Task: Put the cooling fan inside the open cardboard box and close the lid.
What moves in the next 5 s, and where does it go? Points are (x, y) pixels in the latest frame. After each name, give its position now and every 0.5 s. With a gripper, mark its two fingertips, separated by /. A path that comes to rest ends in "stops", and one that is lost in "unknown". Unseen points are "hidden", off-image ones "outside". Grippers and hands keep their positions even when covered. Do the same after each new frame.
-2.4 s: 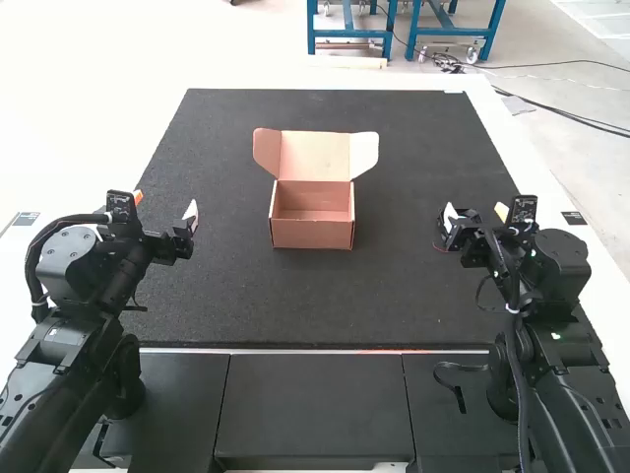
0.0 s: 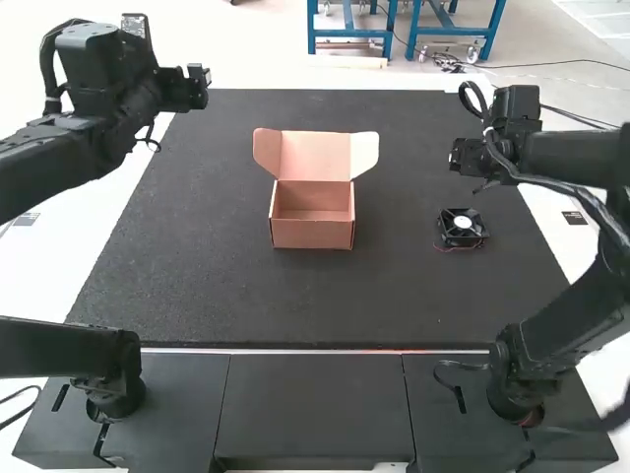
black cooling fan: (462, 228) (462, 228) (462, 228) (462, 228) (462, 228) (460, 228) (456, 232) (448, 230) (378, 208) (319, 190) (315, 179)
robot's left gripper: (157, 69)/(206, 69) (171, 51)/(219, 56) (188, 51)/(235, 57) (191, 60)/(237, 66) (193, 71)/(238, 77) (194, 76)/(239, 82) (195, 84)/(240, 90) (196, 92)/(240, 98) (200, 94)/(243, 100) (195, 100)/(239, 105) (187, 93)/(232, 97)
robot's right gripper: (456, 162)/(498, 163) (478, 194)/(519, 194) (482, 214)/(522, 213) (477, 226)/(516, 224) (475, 227)/(505, 225) (474, 225)/(474, 225) (470, 229)/(470, 229) (477, 217)/(477, 217) (393, 196)/(393, 196) (336, 182)/(336, 182) (332, 171)/(332, 171)

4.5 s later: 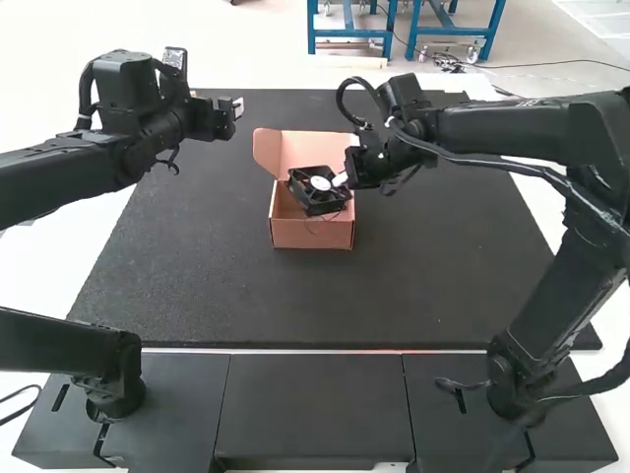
black cooling fan: (319, 190) (315, 179) (316, 188) (314, 194) (313, 202) (313, 213) stops
robot's left gripper: (195, 100)/(239, 105) (187, 93)/(232, 97) (180, 100)/(225, 102) (178, 102)/(224, 105) (177, 107)/(223, 109) (179, 108)/(224, 110) (198, 126)/(238, 129) (180, 127)/(221, 127) (175, 126)/(216, 126) (180, 133)/(219, 133) (224, 124)/(259, 124)
robot's right gripper: (336, 182)/(336, 182) (332, 171)/(332, 171) (332, 182)/(332, 182) (331, 186)/(331, 186) (328, 192)/(334, 191) (318, 180)/(337, 179) (344, 113)/(368, 112) (359, 141)/(381, 139) (364, 137)/(372, 136) (366, 136)/(366, 136) (365, 136)/(366, 136)

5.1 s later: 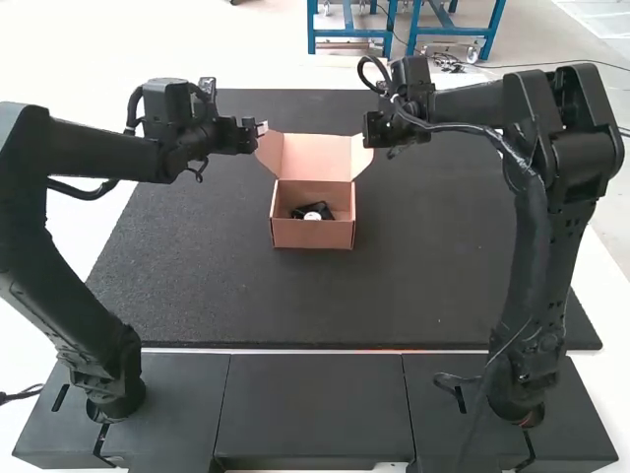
robot's left gripper: (228, 125)/(263, 125) (241, 130)/(272, 129) (246, 134)/(273, 133) (251, 143)/(268, 142) (250, 122)/(271, 121) (250, 133)/(273, 132) (257, 133)/(267, 133) (264, 135)/(267, 135) (266, 135)/(269, 135) (270, 132)/(273, 132) (272, 143)/(276, 142)
robot's right gripper: (365, 136)/(365, 136) (364, 136)/(364, 136) (363, 136)/(364, 136) (363, 136)/(363, 136) (363, 137)/(364, 137) (364, 138)/(364, 138) (364, 139)/(364, 139) (364, 139)/(364, 139) (364, 139)/(364, 139) (352, 135)/(353, 135) (352, 152)/(353, 152)

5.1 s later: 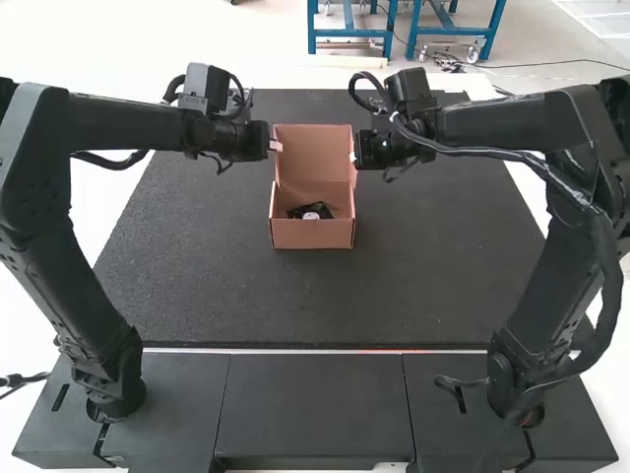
cardboard box with lid: (313, 187) (312, 194) (311, 201) (311, 212) (313, 211) (314, 206) (316, 203) (316, 203) (316, 204) (316, 210) (315, 219)
robot's left gripper: (275, 149)/(279, 149) (273, 167)/(277, 167) (268, 185)/(272, 185) (267, 200)/(271, 200) (265, 205)/(273, 205) (254, 207)/(282, 207) (251, 188)/(279, 188) (253, 99)/(282, 95) (285, 126)/(312, 122) (290, 180)/(316, 178) (285, 188)/(312, 188)
robot's right gripper: (352, 159)/(352, 159) (345, 179)/(345, 179) (344, 196)/(345, 196) (346, 214)/(349, 214) (339, 221)/(348, 219) (329, 222)/(355, 216) (328, 201)/(362, 195) (342, 212)/(377, 205) (339, 225)/(374, 218) (334, 200)/(371, 196) (338, 199)/(374, 197)

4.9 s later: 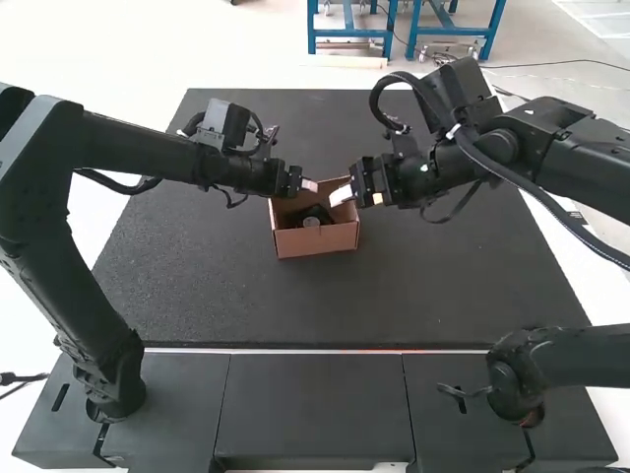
black cooling fan: (311, 223) (315, 232) (315, 233) (315, 235) (315, 236) (315, 236) hidden hidden hidden hidden hidden
cardboard box with lid: (314, 217) (318, 229) stops
robot's left gripper: (286, 188)/(313, 187) (295, 202)/(323, 205) (294, 208)/(322, 216) (302, 162)/(331, 165) (300, 176)/(328, 178) (296, 209)/(323, 212) (296, 222)/(324, 226) (305, 238)/(331, 244) (303, 236)/(330, 243) (215, 142)/(254, 148) (94, 128)/(153, 133)
robot's right gripper: (336, 201)/(372, 197) (342, 196)/(379, 196) (342, 197)/(379, 197) (342, 197)/(379, 198) (343, 198)/(379, 200) (344, 181)/(380, 187) (343, 182)/(380, 188) (343, 184)/(380, 190) (347, 177)/(383, 185) (402, 133)/(449, 129) (501, 147)/(560, 154)

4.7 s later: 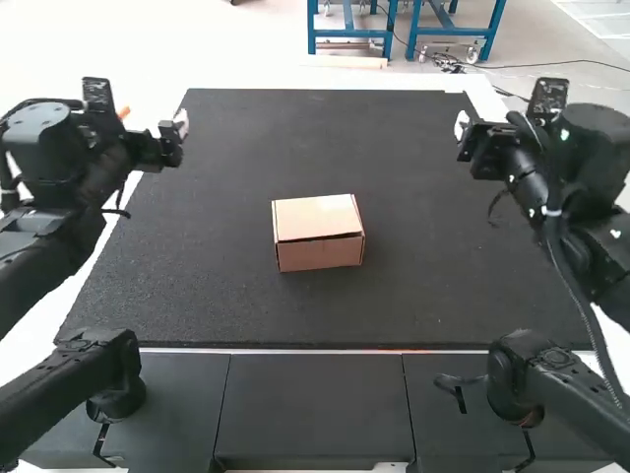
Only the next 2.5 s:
robot's left gripper: (138, 115)/(188, 119) (104, 137)/(162, 146) (127, 143)/(183, 164) (166, 162)/(212, 201) (122, 195)/(173, 198) (125, 206)/(176, 208)
robot's right gripper: (458, 121)/(514, 121) (495, 165)/(551, 170) (478, 181)/(530, 183) (502, 163)/(561, 169) (495, 182)/(550, 188) (480, 210)/(530, 217)

